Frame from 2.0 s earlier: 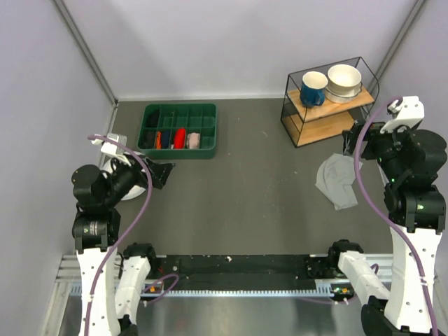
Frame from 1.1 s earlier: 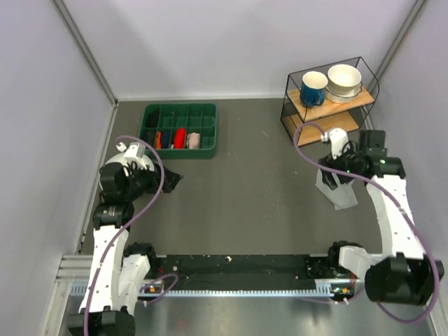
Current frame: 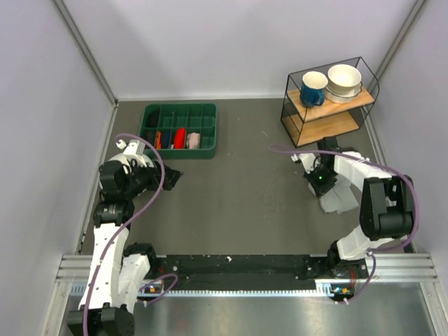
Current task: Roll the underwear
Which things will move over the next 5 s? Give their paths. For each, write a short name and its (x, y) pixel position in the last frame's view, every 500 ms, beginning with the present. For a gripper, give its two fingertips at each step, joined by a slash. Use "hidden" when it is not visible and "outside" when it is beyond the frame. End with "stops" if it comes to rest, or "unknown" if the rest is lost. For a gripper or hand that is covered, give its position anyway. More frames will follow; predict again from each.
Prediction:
grey underwear: (334, 189) (242, 164) (260, 191) (270, 202) (270, 202) (270, 202) (270, 198) (270, 195) stops
robot's left gripper: (163, 170)/(181, 171) (163, 170)/(181, 171) (169, 171)/(185, 173) (211, 191)/(225, 202) (183, 178)/(205, 188) (164, 172)/(189, 180) (165, 173)/(190, 182) (174, 176)/(196, 186) (165, 174)/(190, 182) stops
robot's right gripper: (318, 195)/(318, 195) (273, 143)/(273, 143) (294, 187)/(294, 187) (300, 182)/(305, 178) (270, 207)/(271, 194) (268, 208)/(268, 205) (268, 168)/(268, 168) (270, 175)/(272, 165) (256, 227)/(253, 218) (253, 225)/(253, 221) (260, 197)/(261, 191)

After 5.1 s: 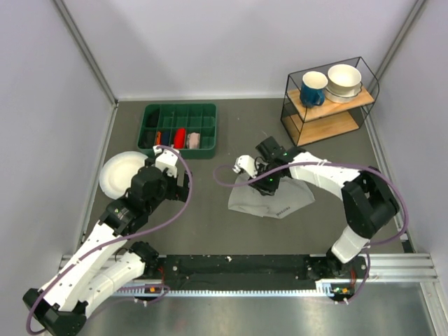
grey underwear: (270, 194) (270, 194) (270, 194) (270, 194) (270, 194) (268, 196) (267, 197) (267, 197) (267, 197) (266, 197) (260, 199)
robot's left gripper: (166, 175)/(190, 183) (164, 174)/(189, 182) (162, 174)/(187, 182) (162, 174)/(187, 182) (162, 174)/(187, 182) (163, 174)/(187, 182) (184, 181)/(205, 191) (198, 188)/(215, 199) (194, 185)/(211, 197) stops
robot's right gripper: (262, 194)/(263, 187) (250, 218)/(249, 212) (252, 215)/(252, 210) (253, 211)/(253, 211) (251, 213)/(251, 213) (243, 233)/(242, 229) (255, 200)/(256, 195) (305, 189)/(310, 185) (309, 190)/(310, 190) (303, 190)/(303, 190) (281, 200)/(281, 200)

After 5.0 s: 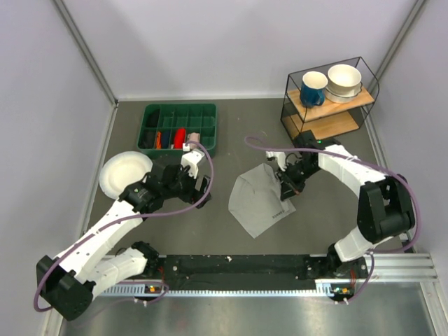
grey underwear: (260, 199) (257, 202) (255, 204) stops
robot's left gripper: (193, 185)/(211, 196) (192, 185)/(210, 196) (191, 184)/(209, 195) (191, 183)/(209, 194) (189, 184)/(208, 195) (192, 183)/(210, 194) (206, 193)/(223, 204) (218, 200)/(229, 206) (238, 208)/(245, 212) (243, 208)/(248, 211) (241, 213)/(241, 213)
robot's right gripper: (281, 199)/(281, 199) (261, 206)/(261, 206) (253, 215)/(253, 215) (250, 220)/(250, 220) (246, 224)/(246, 224) (250, 218)/(251, 213) (276, 209)/(280, 203) (274, 211)/(275, 209) (274, 212)/(275, 211) stops

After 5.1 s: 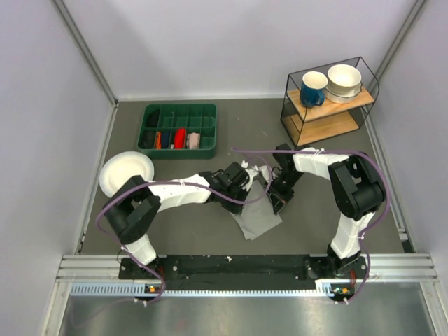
grey underwear: (255, 206) (255, 205) (260, 197) (263, 187) (263, 187) (262, 187) (259, 188) (257, 189) (257, 189) (256, 188) (255, 185)
robot's left gripper: (240, 212)/(240, 212) (231, 215)/(235, 217) (203, 193)/(224, 202) (207, 187)/(226, 194) (224, 171)/(236, 172) (235, 176)/(235, 176) (223, 176)/(226, 176) (204, 163)/(216, 164) (202, 177)/(213, 187) (230, 202)/(234, 219) (232, 202)/(235, 217)
robot's right gripper: (275, 213)/(275, 213) (275, 213)/(275, 213) (279, 189)/(279, 189) (287, 172)/(290, 166) (279, 194)/(281, 188) (276, 193)/(278, 187) (278, 215)/(277, 205) (275, 209)/(273, 200) (274, 202)/(274, 201) (276, 199)/(276, 199) (271, 183)/(271, 183)

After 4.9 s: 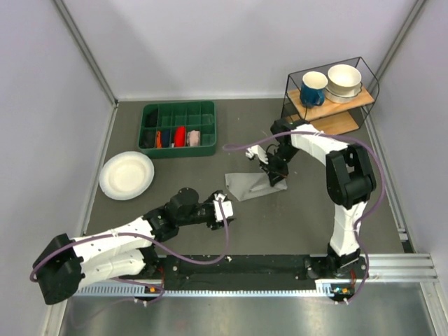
grey underwear: (255, 185) (255, 184) (255, 183) (255, 183) (255, 183) (255, 183) (255, 183) (255, 183) (250, 190) (244, 199) (244, 200)
robot's left gripper: (232, 202)/(235, 218) (229, 199)/(233, 214) (220, 192)/(232, 207) (221, 199)/(232, 198) (216, 194)/(228, 192) (196, 186)/(212, 186) (194, 190)/(210, 190) (193, 190)/(209, 190) (191, 191)/(207, 191) (198, 200)/(212, 199) (206, 205)/(220, 203)
robot's right gripper: (271, 185)/(271, 185) (271, 175)/(271, 173) (269, 172)/(275, 155) (263, 178)/(268, 163) (267, 182)/(268, 166) (274, 197)/(272, 187) (274, 193)/(272, 186) (273, 187)/(273, 186) (269, 202)/(269, 202) (248, 217)/(248, 215) (254, 211)/(250, 201)

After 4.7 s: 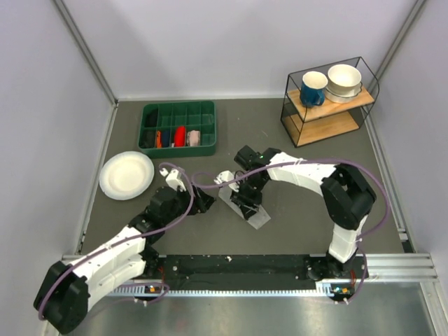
robot's left gripper: (201, 200)/(215, 198) (205, 200)/(219, 200) (200, 189)/(214, 195) (226, 211)/(233, 227) (235, 227)/(239, 245) (220, 207)/(232, 225) (234, 214)/(242, 233) (252, 216)/(257, 233) (256, 222)/(256, 222) (247, 214)/(247, 214) (244, 213)/(244, 213)
robot's right gripper: (245, 218)/(246, 211) (272, 228)/(264, 218) (264, 222)/(257, 215) (261, 219)/(260, 218) (261, 219)/(261, 219) (263, 219)/(263, 219) (259, 217)/(259, 217) (260, 217)/(260, 217) (260, 218)/(260, 218) (261, 210)/(261, 207) (266, 206)/(264, 203)

